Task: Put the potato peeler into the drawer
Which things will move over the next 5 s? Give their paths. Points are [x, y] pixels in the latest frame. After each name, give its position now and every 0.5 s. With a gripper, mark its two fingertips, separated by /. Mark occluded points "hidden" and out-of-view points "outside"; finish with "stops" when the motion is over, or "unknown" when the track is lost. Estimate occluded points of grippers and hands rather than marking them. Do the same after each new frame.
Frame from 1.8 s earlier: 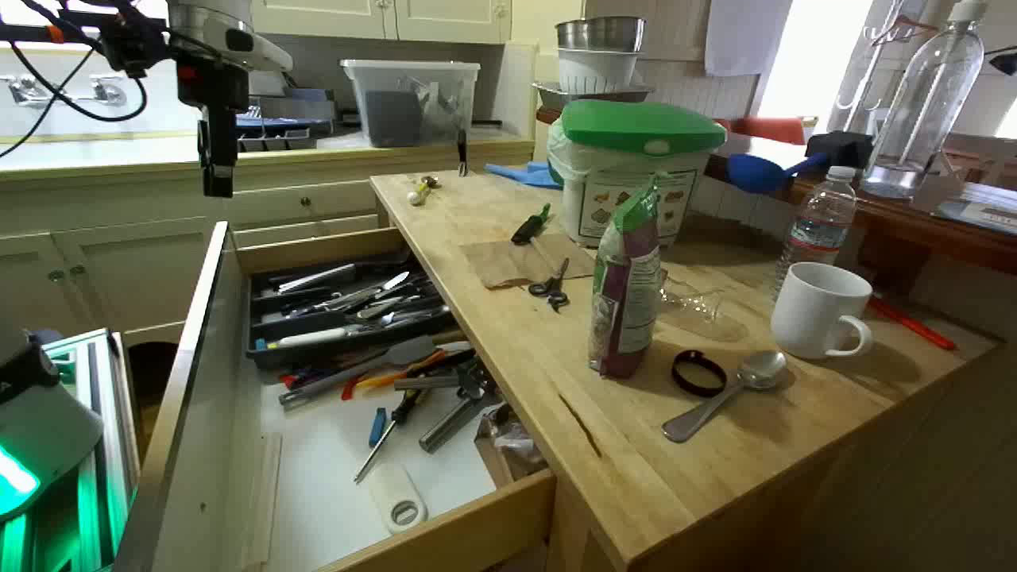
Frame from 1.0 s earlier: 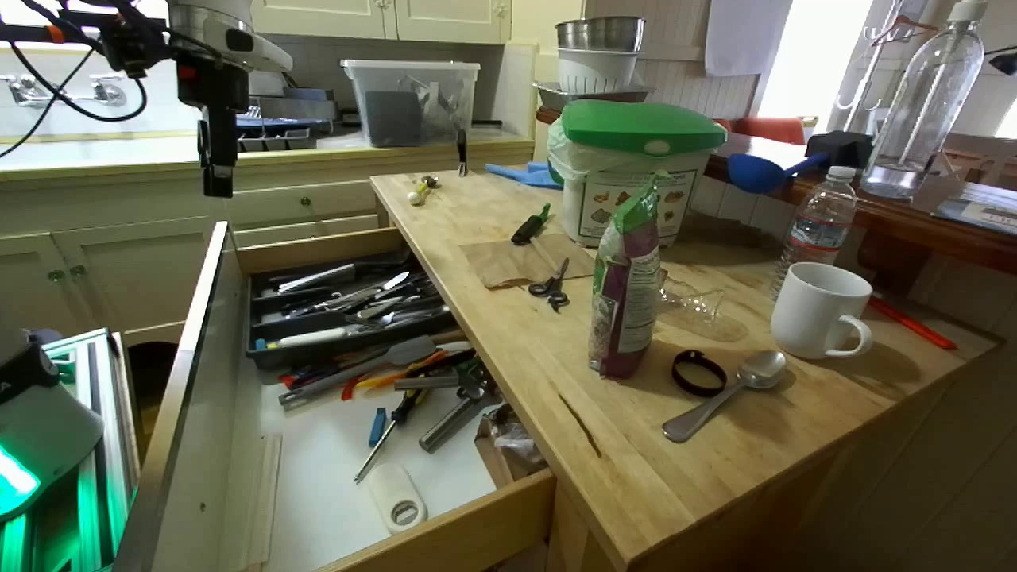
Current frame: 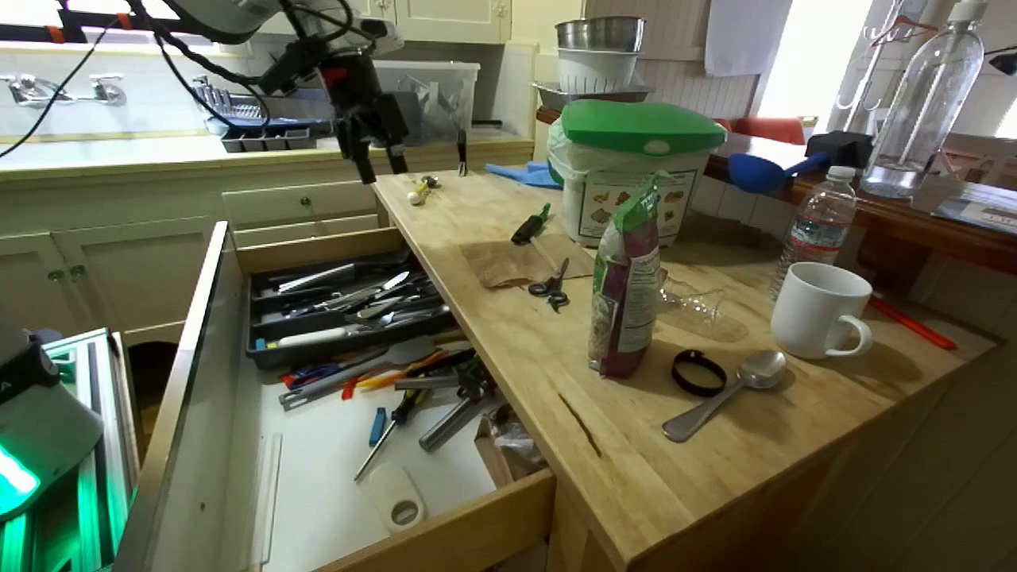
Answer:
black and green potato peeler: [531, 226] [531, 226] [531, 226] [531, 226] [531, 226] [531, 226] [531, 226] [531, 226] [531, 226] [526, 224] [508, 213]
gripper: [402, 174]/[373, 184] [484, 170]/[446, 184] [515, 197]/[473, 207] [514, 191]/[473, 201] [516, 191]/[477, 191] [532, 204]/[494, 201] [534, 213]/[495, 209] [545, 225]/[505, 220] [543, 234]/[510, 229] [533, 232]/[518, 230] [521, 218]/[506, 217]

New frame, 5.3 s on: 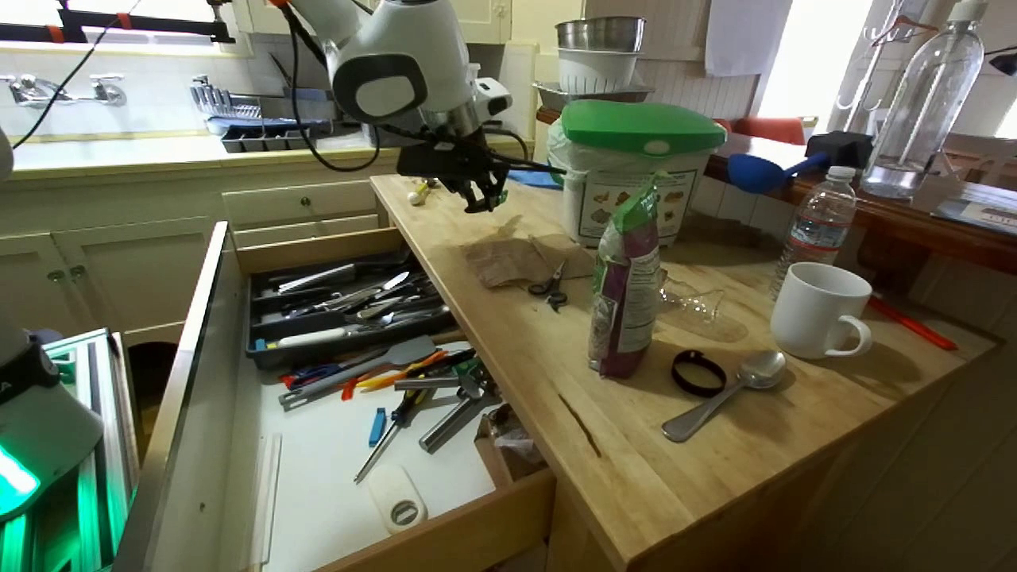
black and green potato peeler: [486, 202] [417, 187] [359, 190] [310, 205] [312, 205] [308, 211] [306, 235] [319, 266] [332, 298] [341, 318] [346, 322]
gripper: [491, 210]/[476, 209] [430, 194]/[413, 191] [337, 190]/[321, 184] [306, 211]/[294, 203] [309, 209]/[297, 201] [299, 214]/[289, 206] [307, 235]/[300, 226] [330, 265]/[323, 257] [332, 305]/[327, 295] [344, 330]/[340, 320] [347, 335]/[342, 324]

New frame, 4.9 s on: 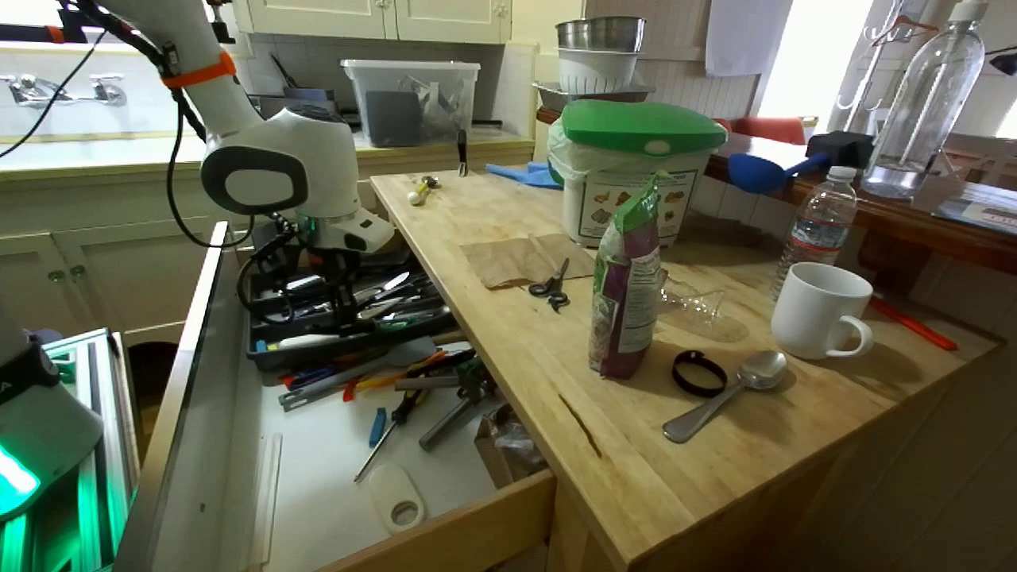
black and green potato peeler: [346, 324] [342, 305] [329, 288] [324, 289] [318, 295] [312, 308] [311, 323] [311, 339] [318, 355] stops
gripper: [347, 334]/[342, 324] [345, 308]/[339, 298] [318, 288]/[313, 279] [311, 291]/[309, 284] [304, 297]/[303, 291] [296, 313]/[296, 308] [298, 323]/[297, 317] [301, 337]/[300, 331] [328, 330]/[322, 319] [343, 290]/[326, 271] [330, 238]/[315, 223]

